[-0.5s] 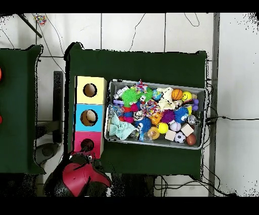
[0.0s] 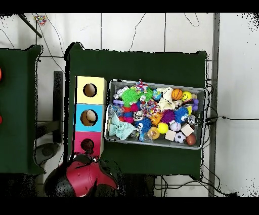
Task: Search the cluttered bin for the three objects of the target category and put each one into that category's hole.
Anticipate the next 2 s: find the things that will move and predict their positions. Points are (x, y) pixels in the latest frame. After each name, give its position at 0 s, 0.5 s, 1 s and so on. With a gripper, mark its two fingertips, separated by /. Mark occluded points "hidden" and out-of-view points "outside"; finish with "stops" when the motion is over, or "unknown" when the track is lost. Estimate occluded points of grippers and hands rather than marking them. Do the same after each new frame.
robot gripper: (84, 158)/(94, 159) (84, 157)/(93, 159) (83, 152)/(92, 155) (84, 149)/(94, 151) (84, 149)/(94, 151)

